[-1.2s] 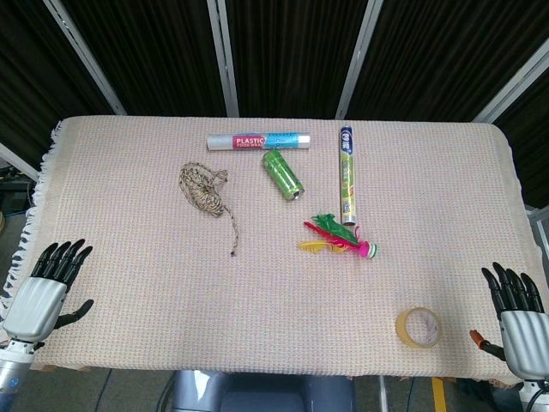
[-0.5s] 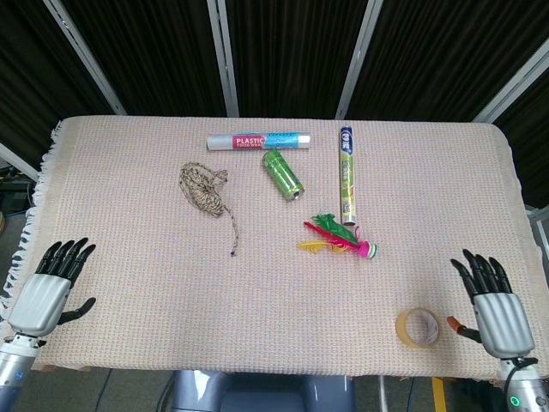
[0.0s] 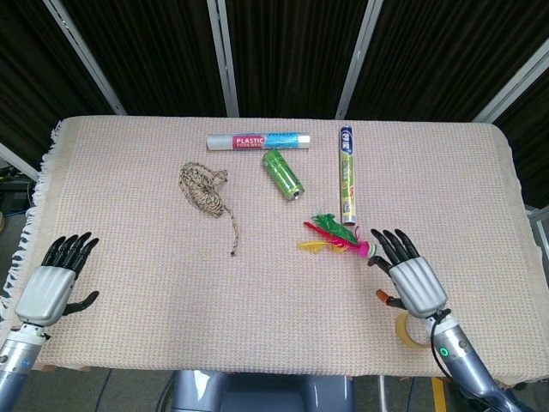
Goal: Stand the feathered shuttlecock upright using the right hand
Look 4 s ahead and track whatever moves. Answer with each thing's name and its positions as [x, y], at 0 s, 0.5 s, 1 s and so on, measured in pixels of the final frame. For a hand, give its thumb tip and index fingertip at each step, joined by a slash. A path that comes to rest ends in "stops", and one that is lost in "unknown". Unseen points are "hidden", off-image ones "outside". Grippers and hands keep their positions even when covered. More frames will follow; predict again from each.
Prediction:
colorful feathered shuttlecock: [341, 238] [340, 237] [340, 236] [340, 237] [341, 237] [350, 235] [371, 233] [390, 235] [387, 237]
left robot hand: [98, 292]/[98, 239] [94, 285]/[93, 233] [94, 282]/[92, 231] [90, 281]/[88, 230] [90, 281]/[86, 230] [92, 285]/[90, 232] [97, 291]/[97, 238] [101, 296]/[102, 243] [99, 297]/[100, 244]
right robot hand: [377, 291]/[369, 263] [357, 272]/[346, 245] [348, 257]/[335, 232] [335, 258]/[324, 239] [334, 254]/[324, 237] [349, 251]/[339, 231] [381, 249]/[371, 227] [412, 252]/[405, 221] [435, 276]/[425, 214]

